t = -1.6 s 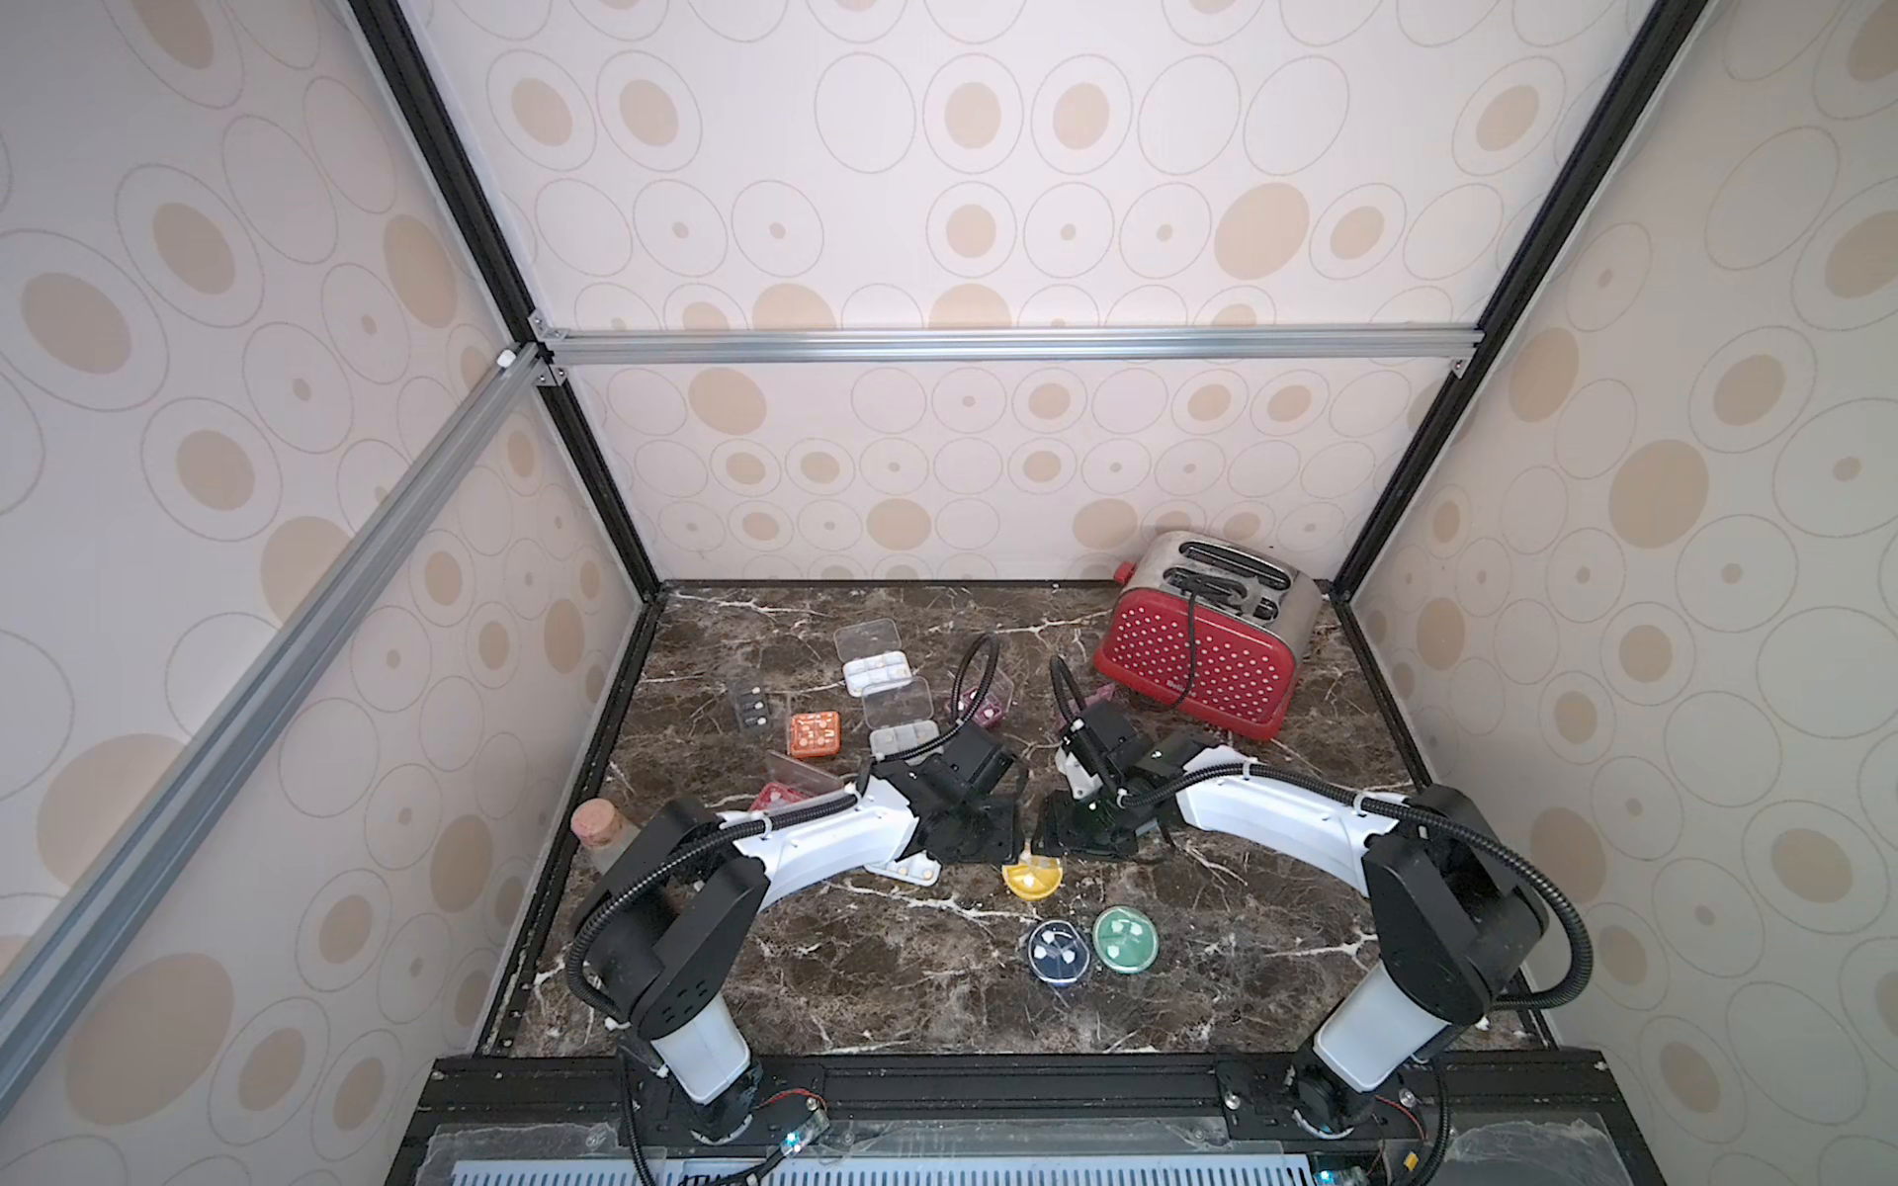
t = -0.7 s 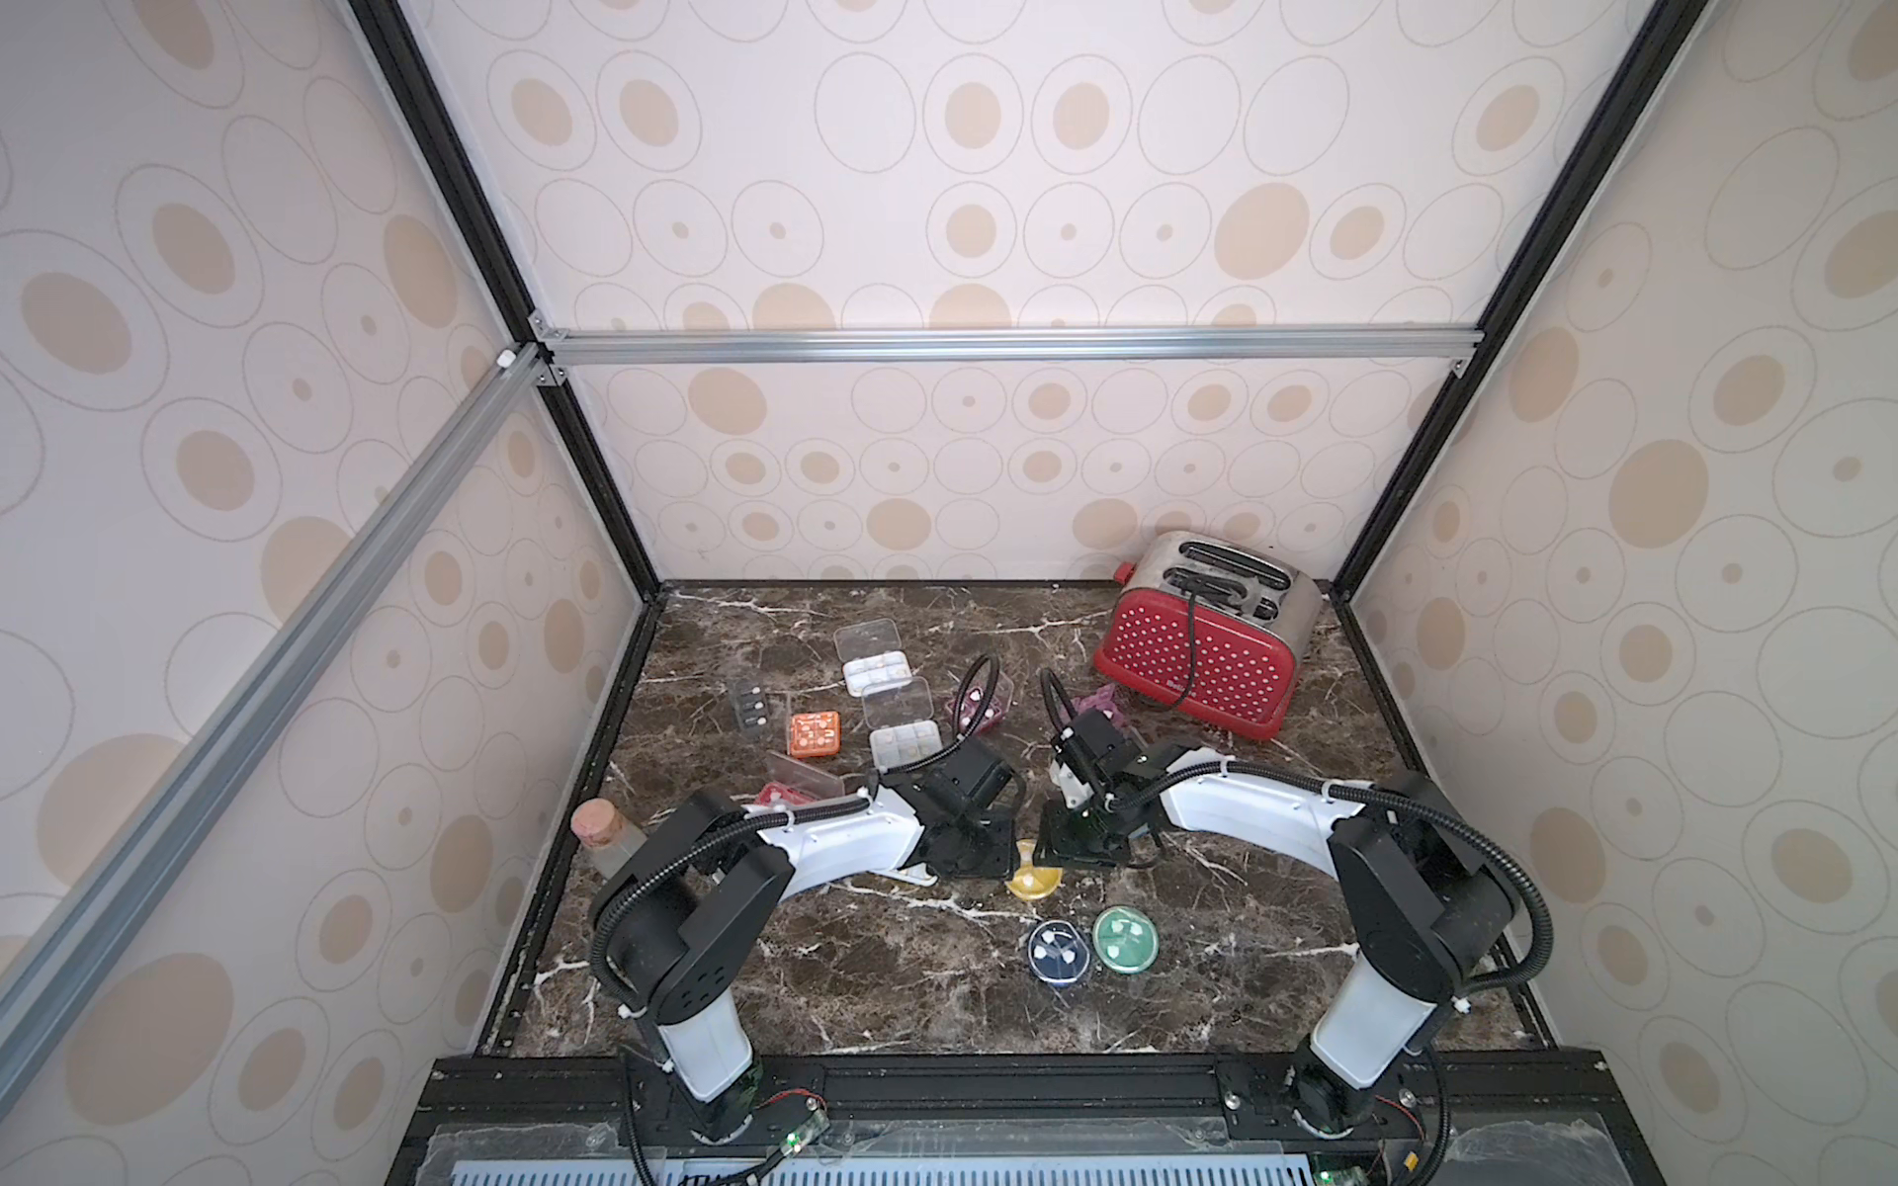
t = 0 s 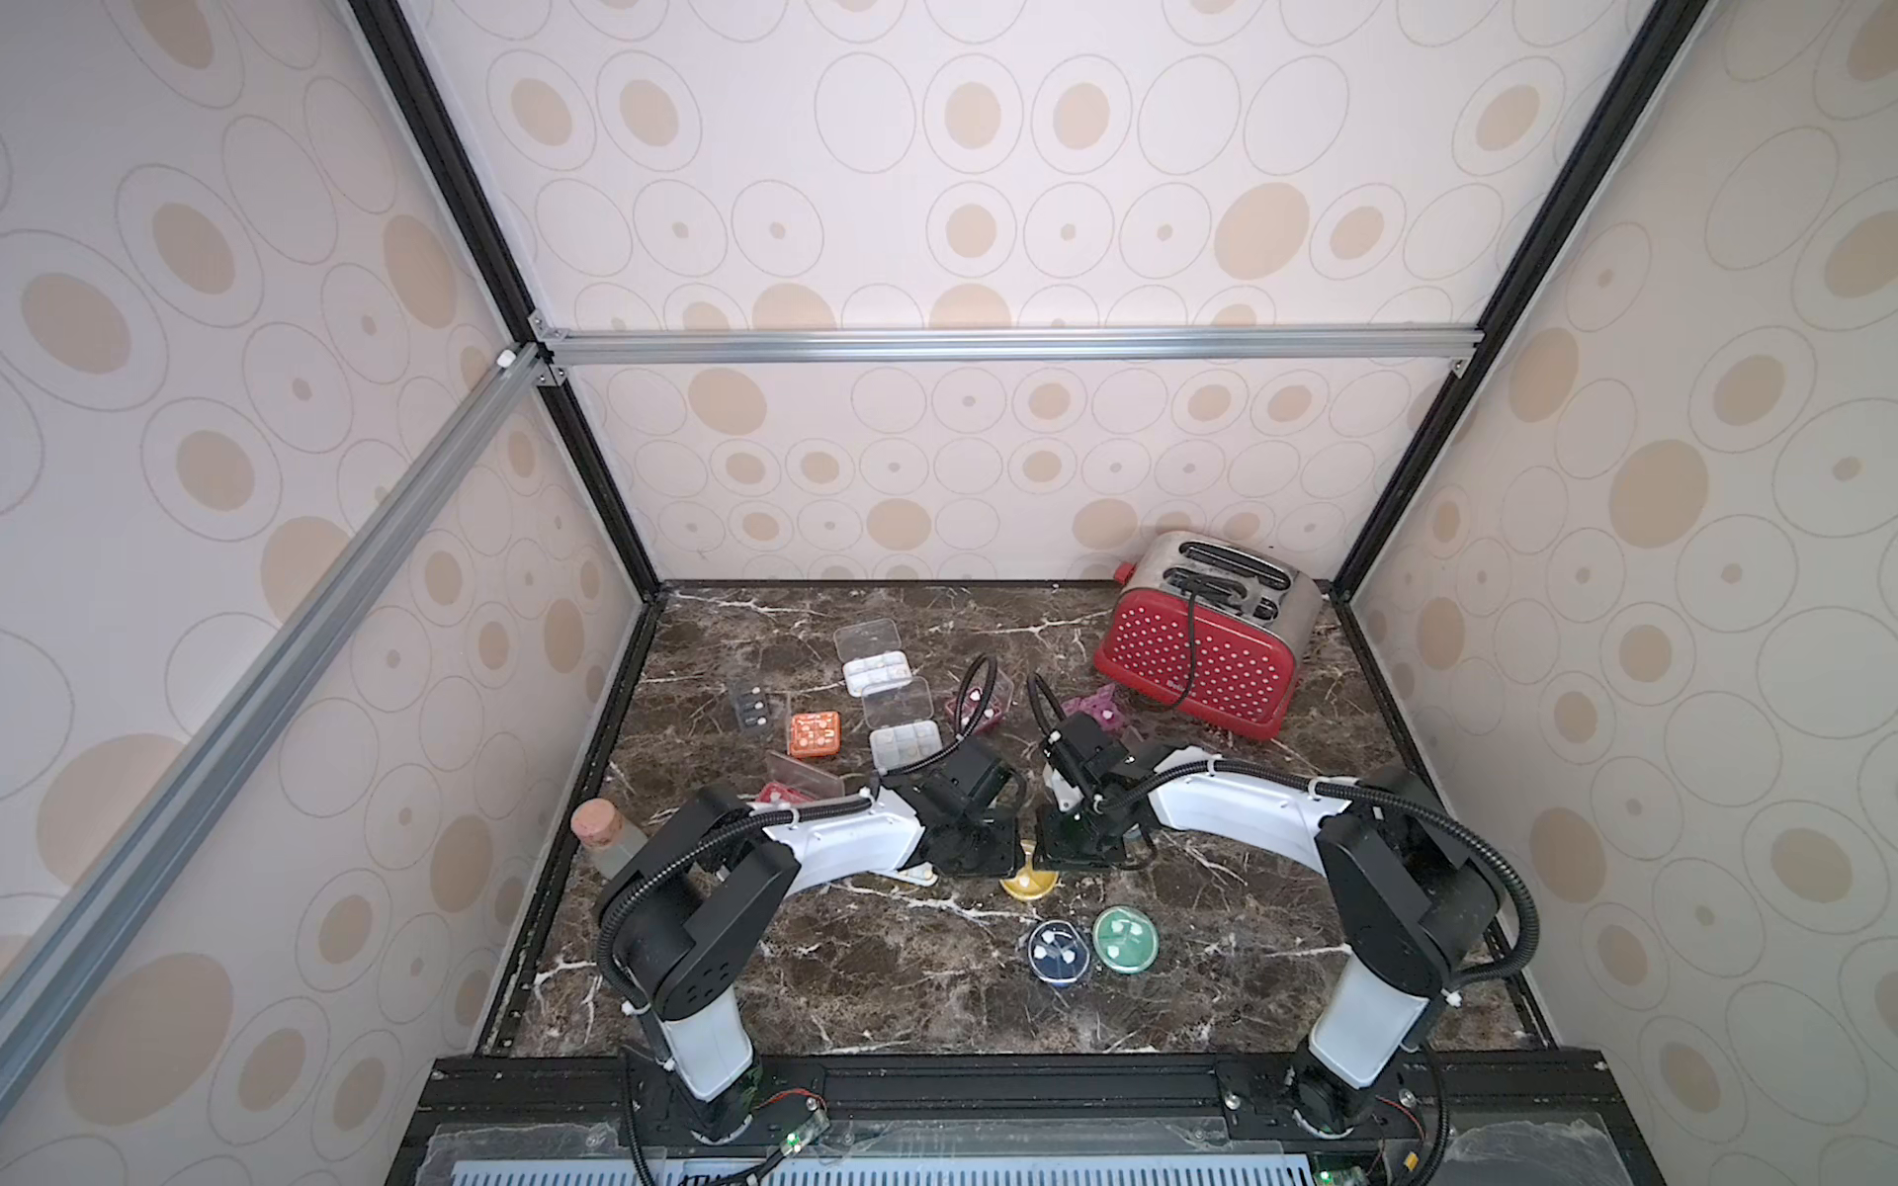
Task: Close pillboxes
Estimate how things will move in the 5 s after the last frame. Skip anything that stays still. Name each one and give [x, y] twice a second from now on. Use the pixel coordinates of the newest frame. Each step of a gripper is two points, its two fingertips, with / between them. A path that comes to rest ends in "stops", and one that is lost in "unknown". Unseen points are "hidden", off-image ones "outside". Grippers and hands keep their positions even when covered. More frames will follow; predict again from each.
round yellow pillbox: [1029, 872] [1029, 872] [1029, 872] [1029, 872] [1028, 872] [1027, 872] [1029, 872] [1031, 872] [1025, 886] [997, 930] [991, 949]
robot's left gripper: [997, 864]/[1021, 863] [999, 860]/[1017, 859] [986, 870]/[1013, 871] [996, 871]/[1012, 871] [990, 871]/[1012, 871] [959, 853]/[990, 854] [902, 859]/[935, 858] [893, 860]/[925, 860] [881, 860]/[914, 861] [841, 853]/[874, 849] [841, 869]/[874, 865]
robot's right gripper: [1035, 865]/[1057, 867] [1036, 866]/[1057, 867] [1029, 869]/[1056, 870] [1031, 869]/[1056, 870] [1025, 869]/[1058, 869] [1015, 889]/[1080, 875] [995, 886]/[1062, 860] [1004, 886]/[1058, 866] [1001, 893]/[1054, 866] [972, 953]/[1022, 916] [966, 976]/[1016, 940]

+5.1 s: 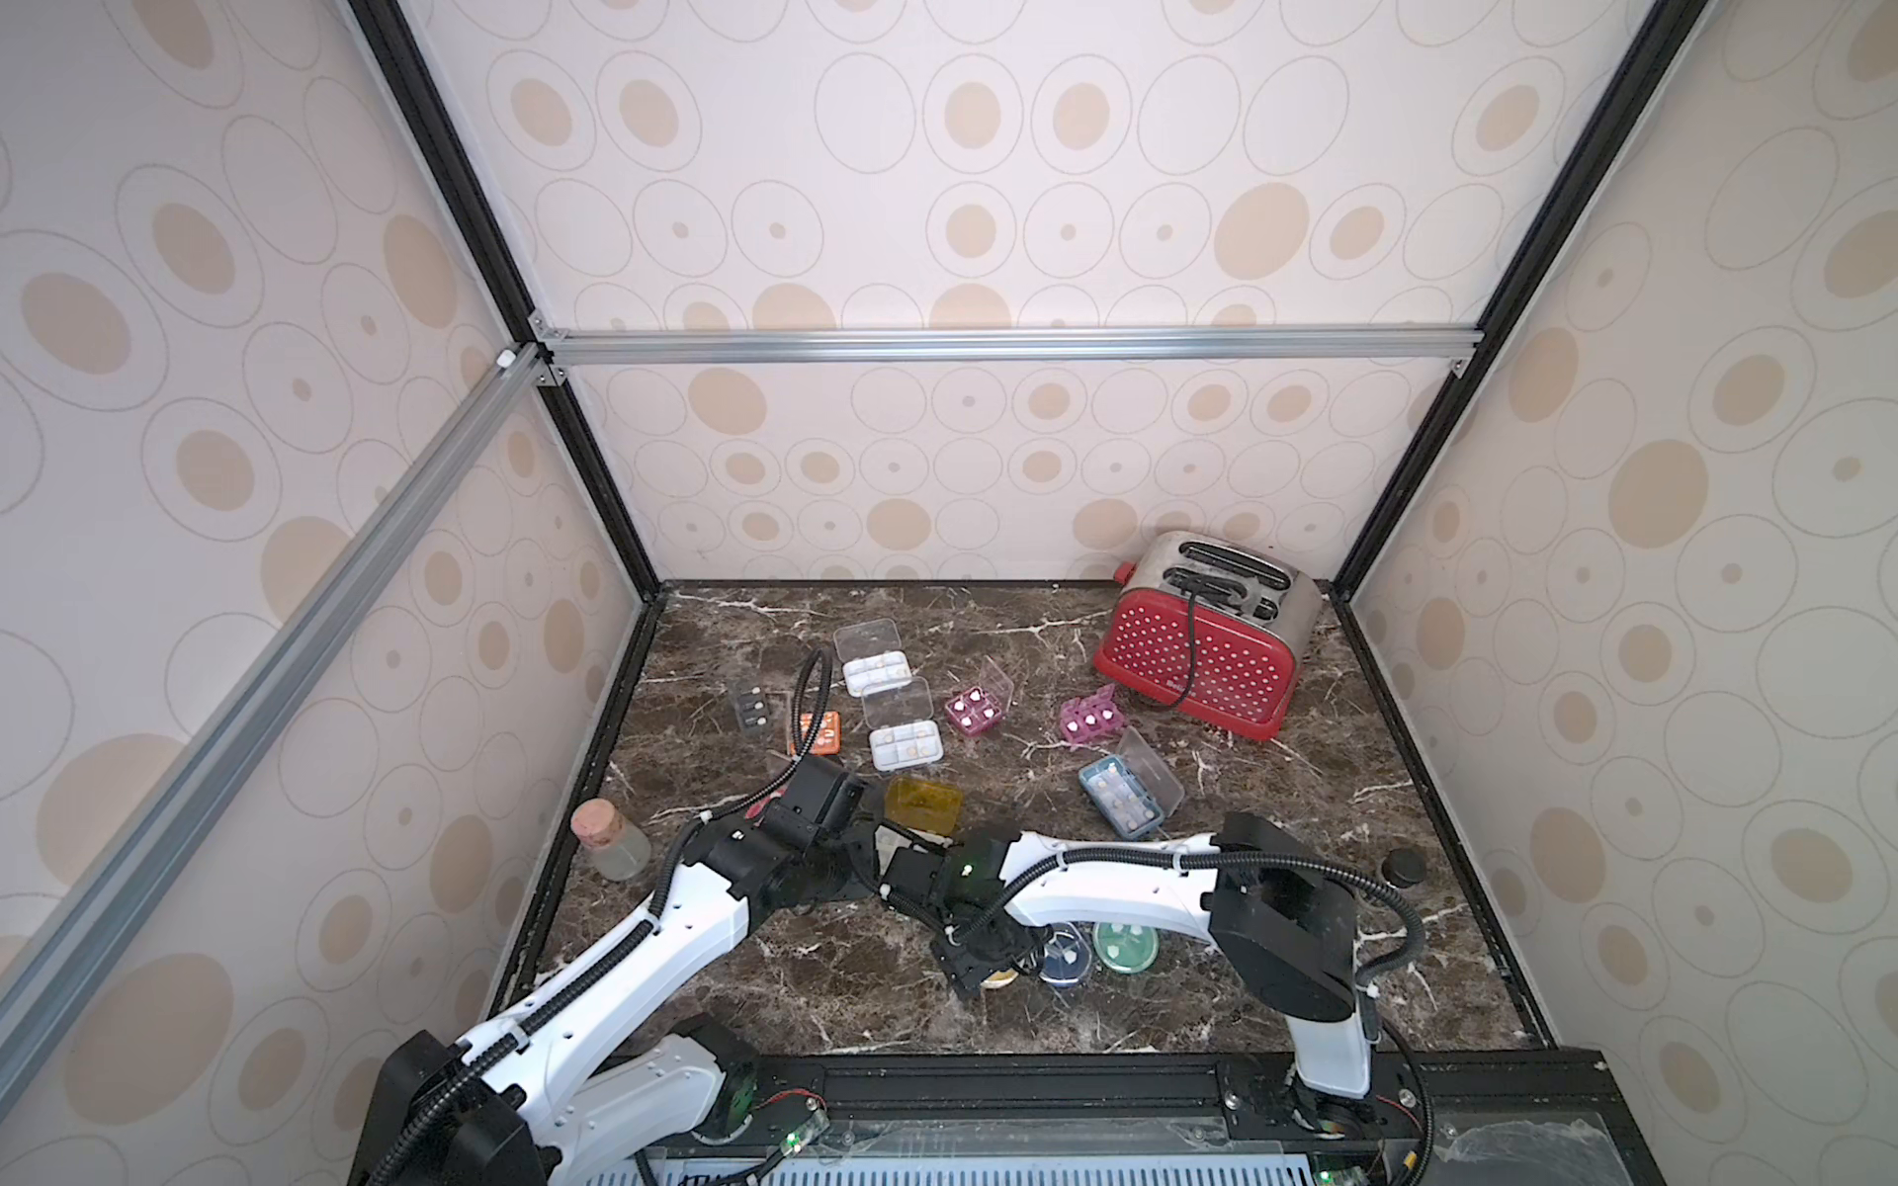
robot's left gripper: [842, 870]/[875, 866] [858, 863]/[892, 858] [867, 880]/[898, 870] [845, 855]/[876, 848] [857, 865]/[888, 858] [867, 864]/[897, 857] [859, 865]/[888, 860] [867, 891]/[887, 886] [874, 882]/[893, 877] stops
robot's right gripper: [970, 976]/[1022, 939] [958, 971]/[1025, 924] [977, 820]/[1022, 809] [944, 789]/[973, 782] [935, 796]/[964, 788] [935, 797]/[960, 792] [937, 797]/[961, 792] [936, 787]/[961, 781] stops

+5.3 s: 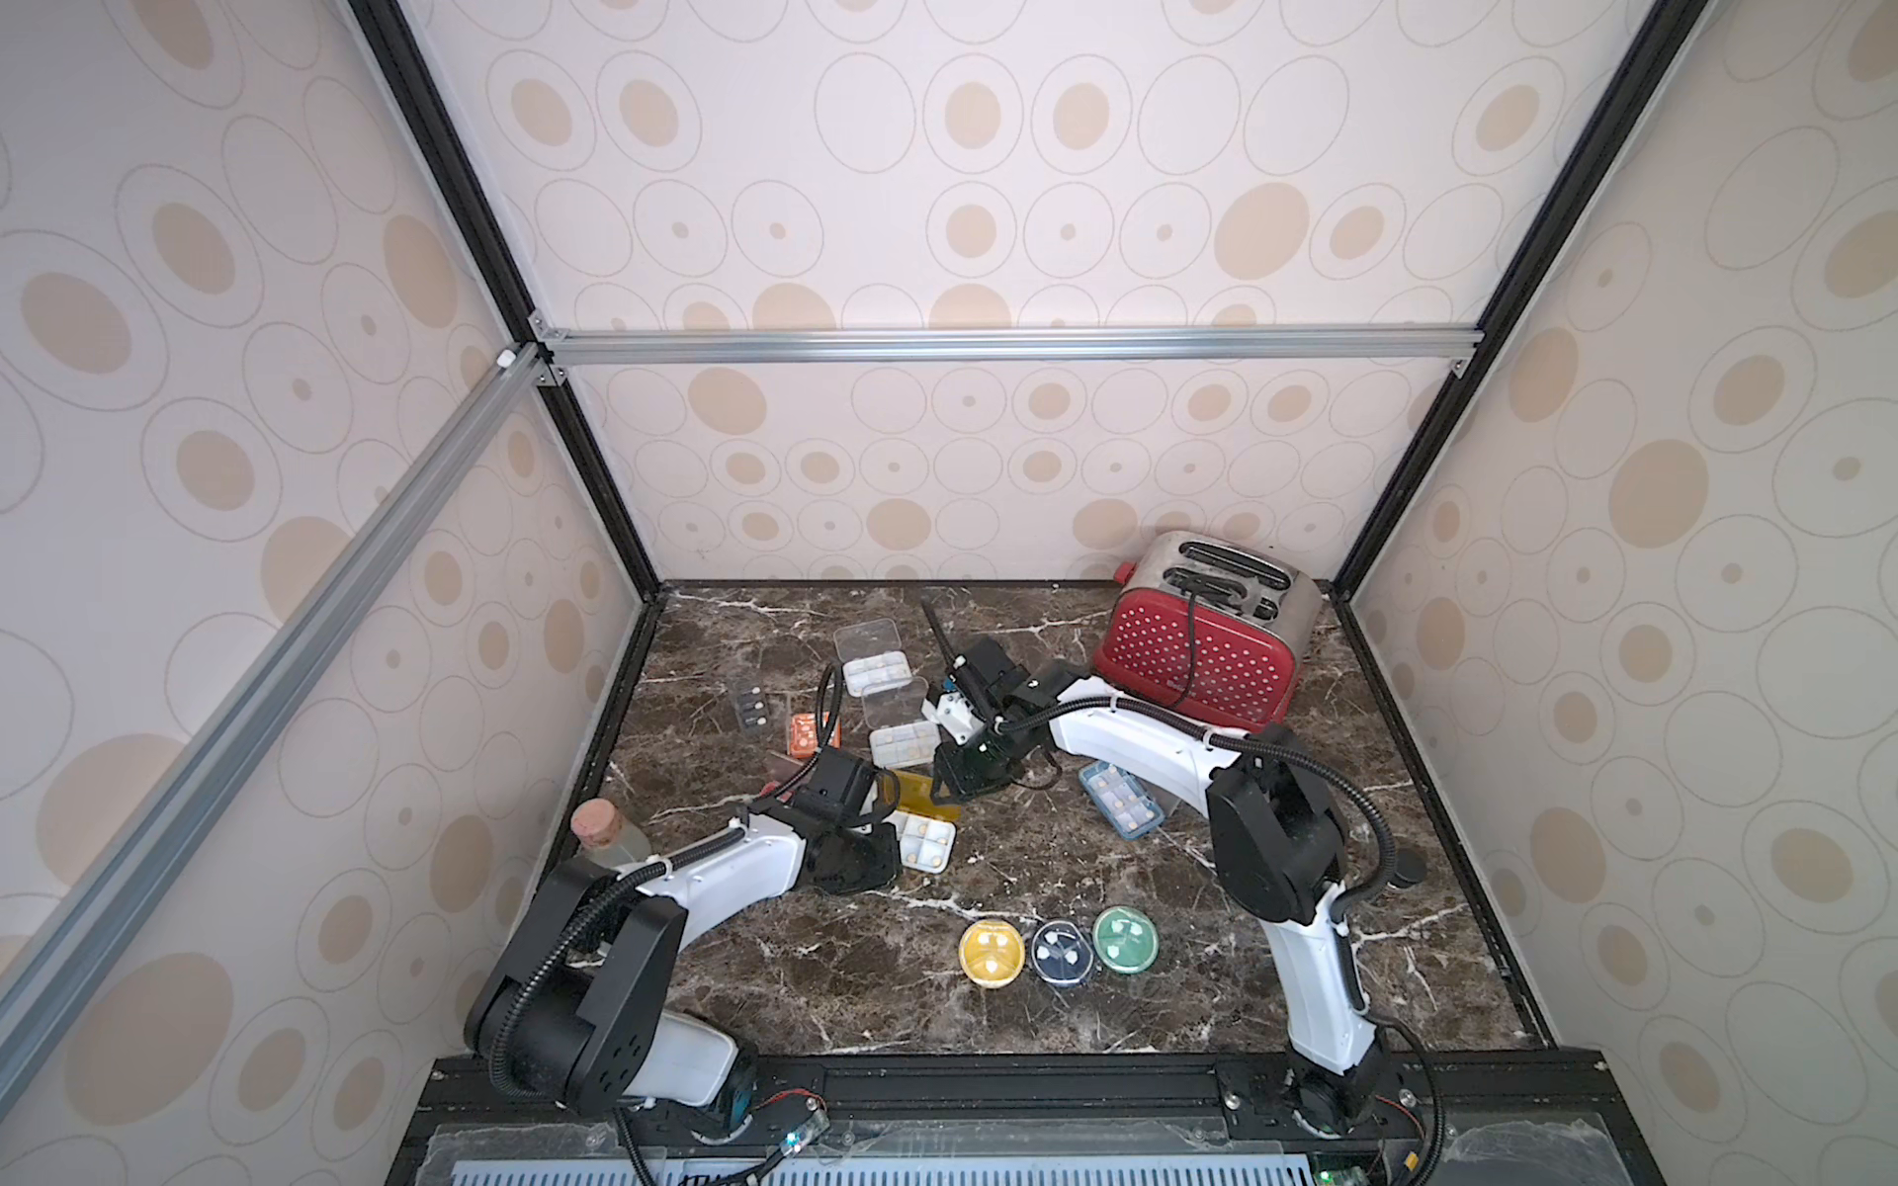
rectangular pillbox with yellow lid: [922, 821] [912, 842] [907, 845] [908, 845] [910, 845] [908, 845] [902, 845] [907, 844] [912, 843] [923, 843] [1009, 848]
robot's left gripper: [880, 873]/[898, 869] [867, 884]/[885, 879] [842, 886]/[884, 875] [841, 841]/[881, 835] [843, 847]/[878, 843] [856, 850]/[884, 844] [825, 832]/[875, 822] [771, 836]/[828, 817] [765, 834]/[824, 816] [769, 834]/[828, 817] [780, 832]/[837, 814]
robot's right gripper: [933, 801]/[952, 796] [911, 838]/[932, 830] [918, 830]/[954, 821] [918, 842]/[955, 833] [916, 846]/[948, 837] [917, 848]/[948, 839] [927, 854]/[971, 828] [870, 855]/[924, 807] [885, 862]/[930, 822] [900, 858]/[939, 829] [1008, 863]/[1049, 848]

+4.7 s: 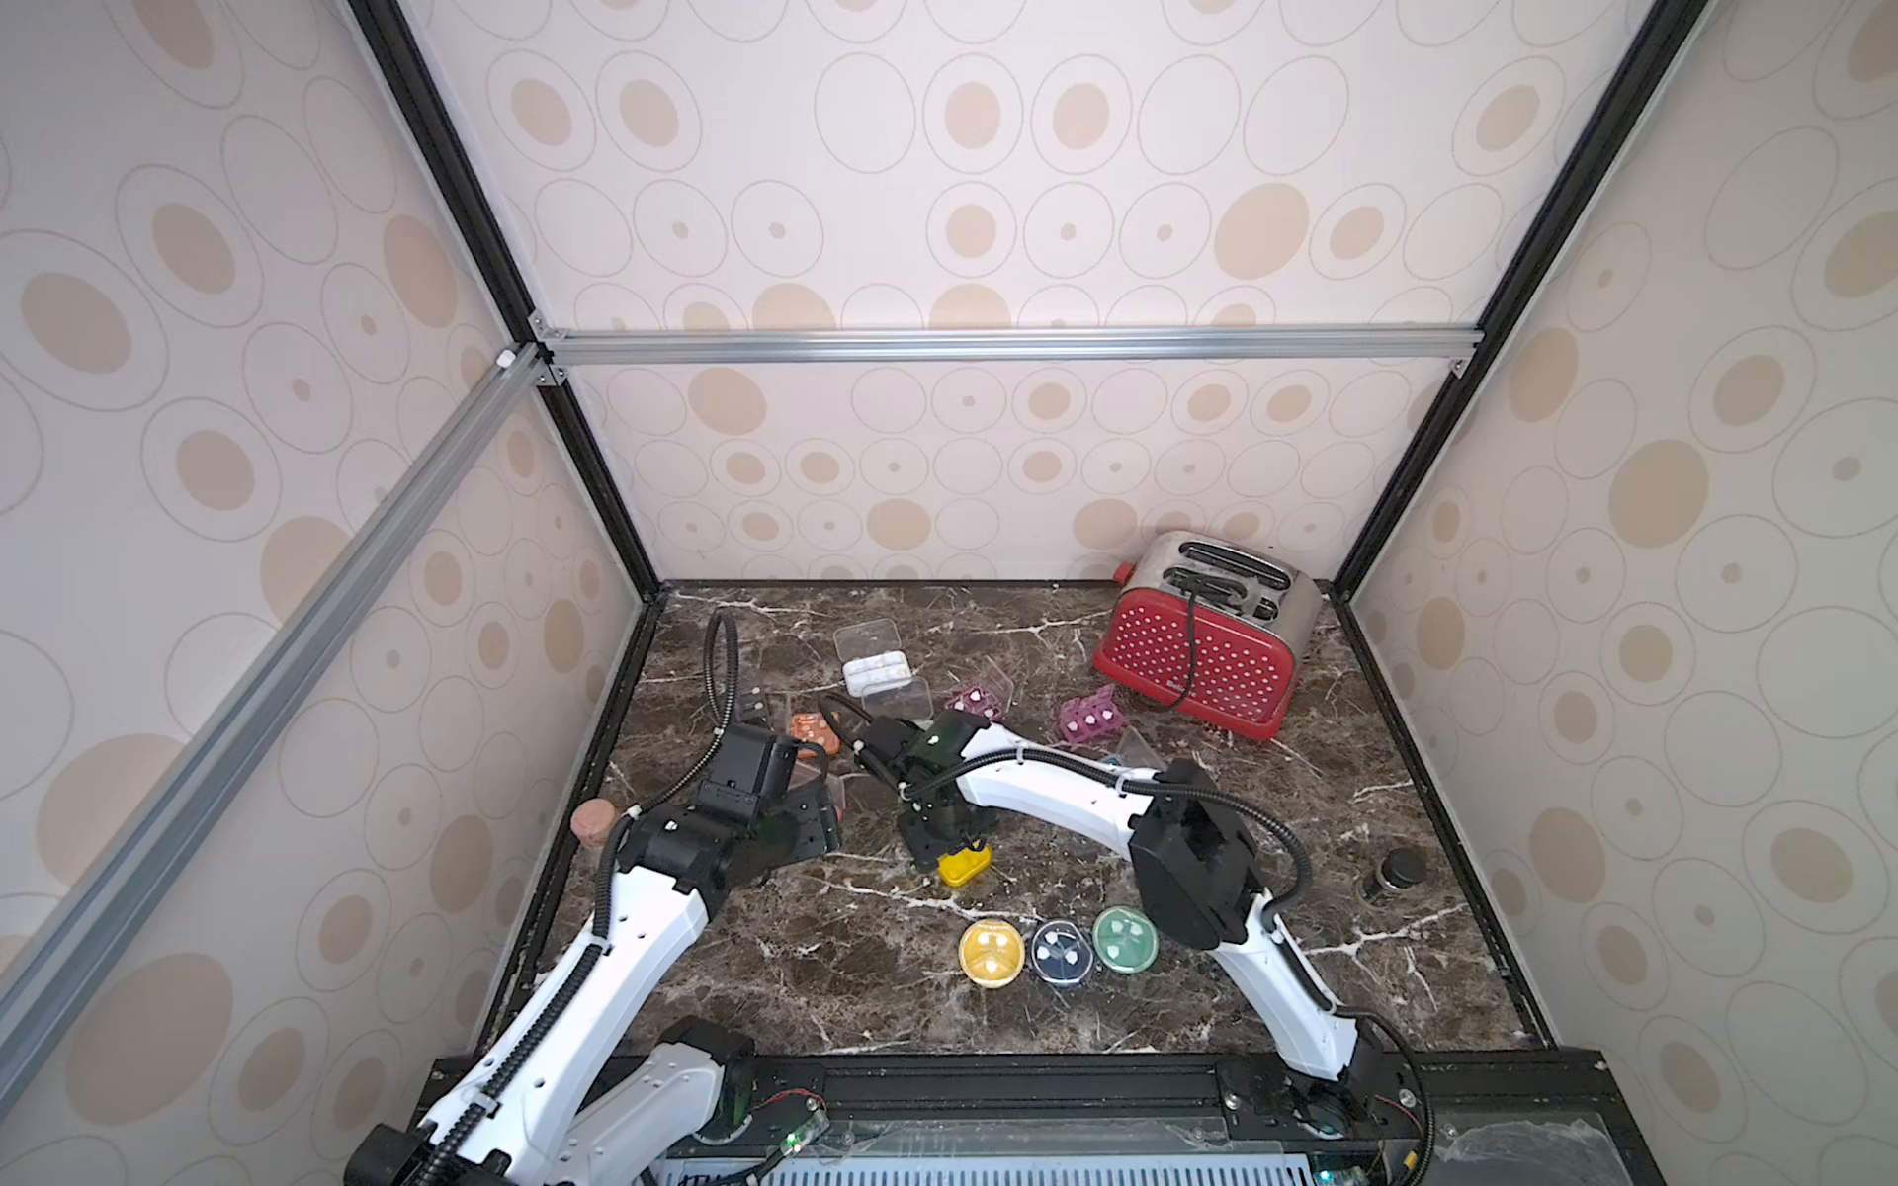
rectangular pillbox with yellow lid: [955, 848] [1036, 848] [1077, 848] stops
light blue pillbox with clear lid: [1127, 789] [1127, 789] [1127, 789] [1125, 789] [1123, 789] [1119, 788] [1107, 787] [1084, 783] [1049, 780] stops
robot's left gripper: [773, 834]/[831, 816] [784, 831]/[841, 814] [799, 828]/[852, 812] [850, 817]/[899, 809] [860, 799]/[907, 792] [852, 803]/[900, 796] [848, 806]/[897, 799] [850, 801]/[899, 794] [853, 807]/[900, 801] [905, 811]/[946, 803] [966, 783]/[994, 775]
robot's right gripper: [932, 858]/[972, 834] [1034, 865]/[1077, 852] [1063, 865]/[1108, 857] [1120, 828]/[1164, 836] [1136, 812]/[1163, 821] [1138, 819]/[1159, 826] [1137, 813]/[1151, 817] [1109, 809]/[1124, 810] [1062, 810]/[1076, 806] [1040, 793]/[1063, 786] [1079, 739]/[1099, 736]

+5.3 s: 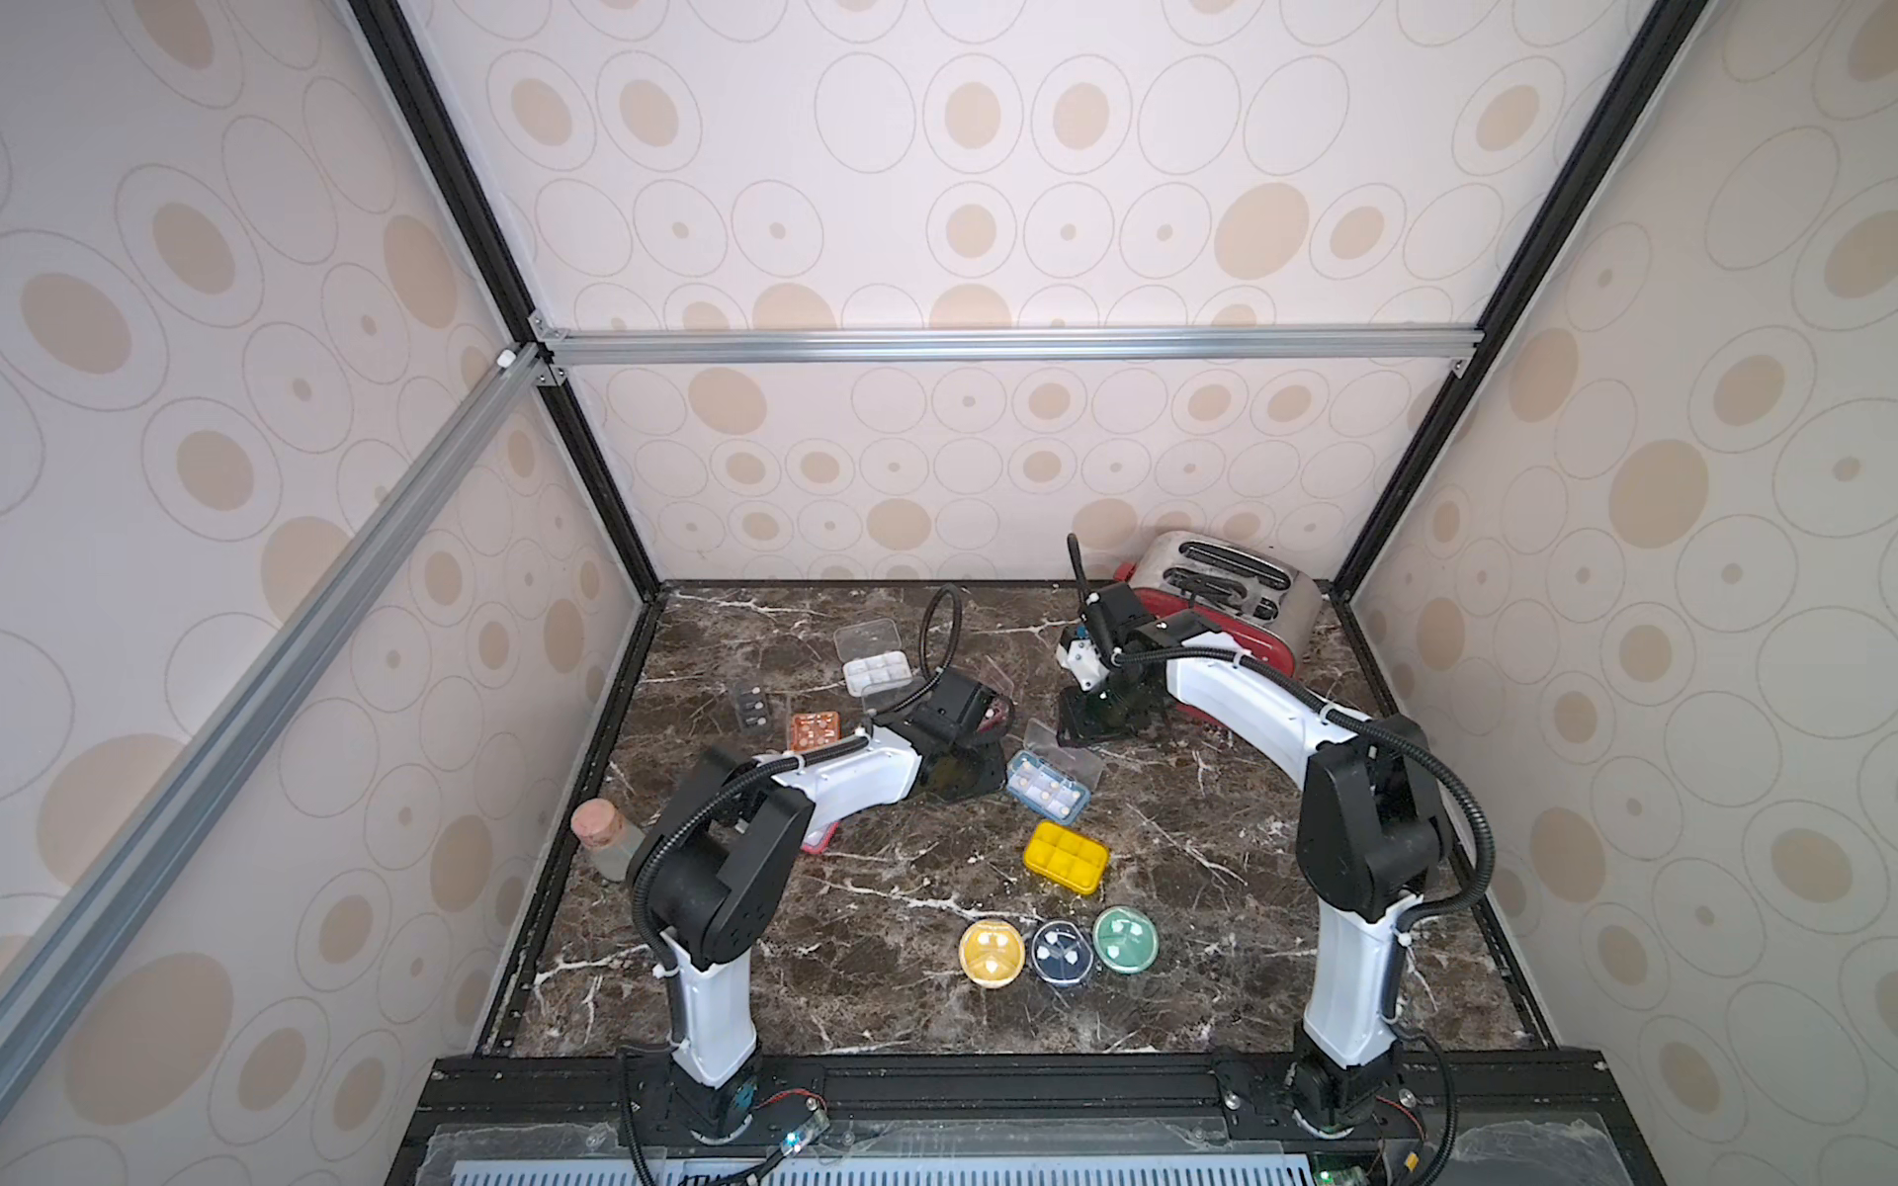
light blue pillbox with clear lid: [1053, 780] [1055, 780] [1051, 782] [1044, 786] [1044, 786] [1044, 786] [1044, 786] [1041, 786] [1044, 789] [1047, 789] [1081, 809]
robot's left gripper: [981, 782]/[1005, 775] [994, 784]/[1013, 778] [996, 786]/[1014, 781] [970, 787]/[996, 782] [985, 768]/[1021, 764] [985, 778]/[1019, 775] [993, 780]/[1021, 777] [992, 788]/[1022, 782] [945, 783]/[992, 776] [928, 801]/[975, 795] [918, 804]/[966, 798]
robot's right gripper: [1060, 741]/[1085, 737] [1060, 742]/[1072, 740] [1056, 753]/[1066, 752] [1044, 775]/[1064, 773] [1060, 779]/[1096, 780] [1053, 796]/[1095, 795] [1052, 797]/[1091, 793] [1051, 798]/[1093, 790] [1019, 790]/[1075, 758] [1027, 806]/[1073, 779] [1055, 816]/[1100, 799]

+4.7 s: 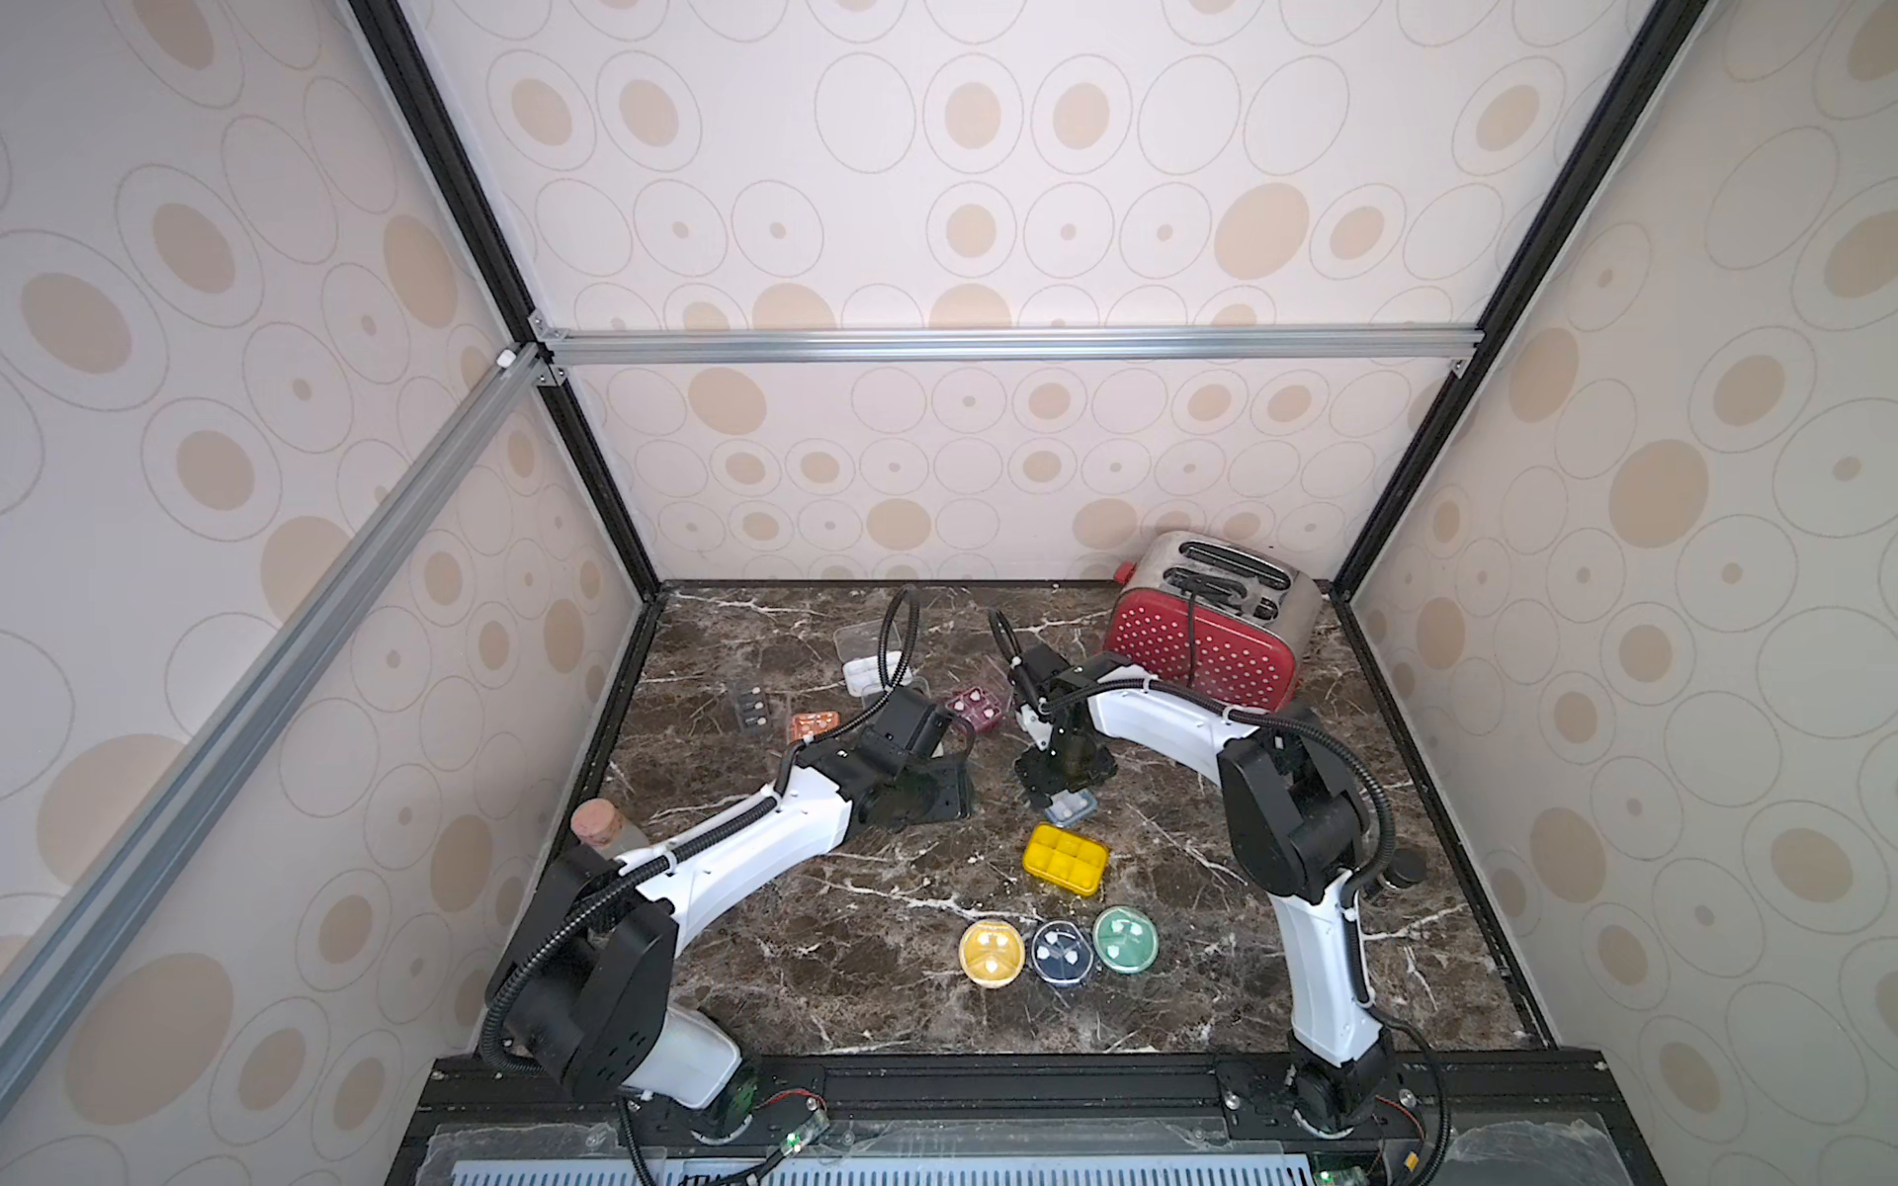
light blue pillbox with clear lid: [1056, 792] [1103, 824] [1121, 853] stops
red pillbox with clear lid: [795, 804] [795, 804] [795, 804] hidden hidden hidden hidden hidden [796, 804] [807, 810] [853, 825]
robot's left gripper: [924, 800]/[971, 794] [916, 807]/[964, 801] [914, 811]/[962, 805] [904, 819]/[955, 815] [828, 831]/[881, 823] [808, 828]/[861, 817] [800, 828]/[854, 815] [709, 815]/[756, 789] [727, 807]/[759, 788] [753, 814]/[778, 800] [809, 828]/[831, 817]
robot's right gripper: [1037, 805]/[1081, 785] [1079, 835]/[1125, 820] [1091, 864]/[1144, 857] [1047, 849]/[1108, 823] [1001, 891]/[1025, 879] [1006, 877]/[1026, 869] [988, 840]/[1019, 829] [971, 831]/[1013, 821] [995, 833]/[1025, 826] stops

